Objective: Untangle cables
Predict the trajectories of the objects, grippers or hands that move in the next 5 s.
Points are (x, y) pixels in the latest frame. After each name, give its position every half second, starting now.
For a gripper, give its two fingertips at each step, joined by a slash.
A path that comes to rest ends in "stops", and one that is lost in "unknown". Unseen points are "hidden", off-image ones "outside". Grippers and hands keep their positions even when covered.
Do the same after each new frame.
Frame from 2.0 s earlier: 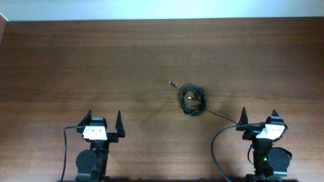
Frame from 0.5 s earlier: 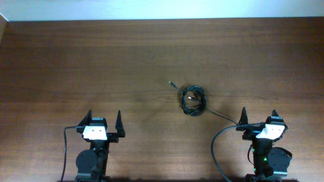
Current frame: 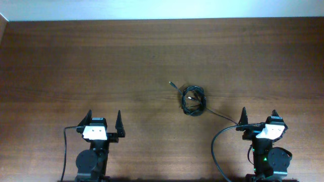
robot's left gripper: (92, 111)/(119, 112) (92, 111)/(119, 112) (88, 114)/(120, 120) (108, 97)/(125, 97) (146, 92)/(166, 96) (182, 106)/(185, 108) (184, 101)/(184, 101) (141, 76)/(141, 76) (137, 81)/(137, 81) (130, 82)/(130, 82) (130, 82)/(130, 82)
robot's right gripper: (245, 108)/(272, 111) (245, 108)/(272, 111) (245, 108)/(272, 111) (245, 108)/(273, 111) (245, 108)/(273, 111) (245, 108)/(273, 111) (227, 113)/(251, 107) (230, 112)/(253, 109) (214, 100)/(214, 100) (179, 95)/(192, 95) (178, 82)/(183, 81)

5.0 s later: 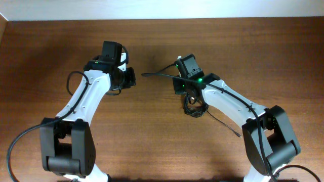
tangled black cables: (197, 103) (196, 109) (196, 118) (185, 113) (182, 107) (183, 108) (183, 107) (184, 106) (180, 99) (175, 91) (170, 83)
robot's left gripper: (130, 82)/(130, 82) (129, 82)/(130, 82) (129, 82)/(130, 82) (129, 82)/(130, 82) (129, 82)/(130, 82) (128, 83)/(131, 82) (128, 83)/(132, 82) (123, 84)/(127, 82) (125, 83)/(131, 82) (148, 81)/(152, 81) (156, 83)/(162, 84)
robot's right gripper: (178, 82)/(183, 81) (190, 94)/(190, 94) (198, 105)/(199, 105) (183, 105)/(183, 105) (175, 88)/(175, 88) (180, 97)/(190, 100) (163, 112)/(175, 109) (167, 107)/(170, 106) (165, 96)/(165, 96) (165, 76)/(165, 76) (164, 71)/(164, 71)

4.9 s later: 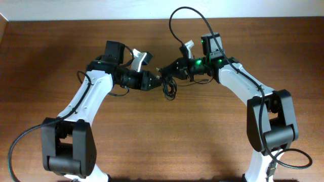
tangled black cables: (171, 84) (168, 79) (167, 77) (167, 77) (168, 91) (166, 94) (164, 95) (165, 99) (166, 103) (161, 102) (156, 101)
robot's left gripper: (156, 83)/(161, 84) (158, 84)/(163, 85) (164, 86)/(171, 89) (165, 87)/(165, 87) (160, 89)/(160, 90) (150, 87)/(150, 87) (126, 90)/(126, 90) (113, 94)/(125, 87) (133, 87)/(133, 87) (138, 88)/(138, 88) (129, 88)/(129, 88)
robot's right gripper: (164, 71)/(164, 71) (162, 63)/(162, 63) (162, 62)/(162, 62) (166, 62)/(166, 62) (179, 83)/(179, 83) (191, 90)/(191, 90) (191, 90)/(191, 91) (191, 96)/(196, 99) (190, 101)/(198, 104) (180, 110)/(185, 111) (160, 107)/(167, 108)

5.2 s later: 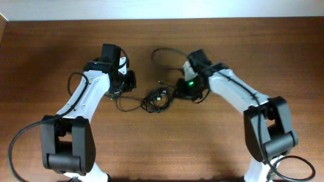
robot's left gripper: (132, 87)/(132, 87) (148, 96)/(150, 95) (146, 96)/(148, 95) (146, 96)/(147, 96) (143, 91)/(151, 91) (152, 96)/(155, 96) (154, 96)/(154, 96) stops
robot's right gripper: (172, 97)/(178, 98) (174, 98)/(177, 97) (169, 99)/(175, 98) (168, 102)/(175, 101) (175, 104)/(175, 104) (172, 95)/(172, 95) (166, 97)/(172, 99) (162, 99)/(168, 102) (163, 99)/(167, 102) (160, 100)/(161, 100) (152, 91)/(152, 91)

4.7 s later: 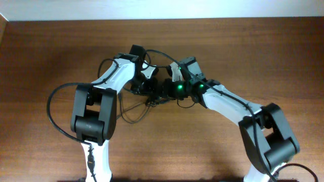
tangled black cables: (151, 98) (152, 99) (157, 98) (161, 96) (165, 98) (167, 99) (167, 95) (168, 95) (167, 97) (169, 105) (170, 106)
robot's left gripper: (155, 95)/(155, 95) (156, 96)/(156, 96) (156, 95)/(156, 95) (159, 91)/(159, 91) (163, 91)/(163, 91) (167, 93)/(168, 94) (165, 93)/(165, 93) (164, 93)/(164, 93) (164, 93)/(164, 93) (164, 94)/(165, 95) (162, 101)/(167, 103)
robot's right gripper: (154, 92)/(154, 92) (151, 94)/(151, 94) (176, 116)/(180, 117) (170, 95)/(180, 100) (174, 93)/(183, 96) (175, 93)/(175, 93) (177, 89)/(177, 89) (178, 88)/(184, 90) (170, 93)/(177, 93) (173, 91)/(177, 92) (186, 97)/(195, 99)

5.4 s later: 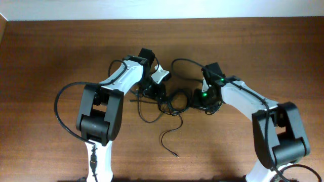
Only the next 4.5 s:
tangled black cables: (171, 105) (169, 105) (167, 104) (163, 104) (158, 107) (155, 107) (152, 108) (154, 109) (156, 112) (158, 112)
robot's left gripper: (161, 99)/(166, 101) (149, 94)/(150, 94) (148, 95)/(154, 94) (149, 95)/(155, 95) (149, 95)/(155, 95) (150, 87)/(152, 87) (140, 100)/(144, 99) (138, 107)/(142, 106) (141, 109)/(146, 108) (143, 112)/(150, 111)
robot's right gripper: (191, 106)/(198, 108) (179, 109)/(184, 110) (180, 97)/(186, 97) (177, 108)/(177, 108) (169, 98)/(182, 97) (176, 102)/(176, 102) (161, 108)/(171, 108) (169, 103)/(179, 104) (166, 107)/(176, 108) (163, 103)/(168, 105)

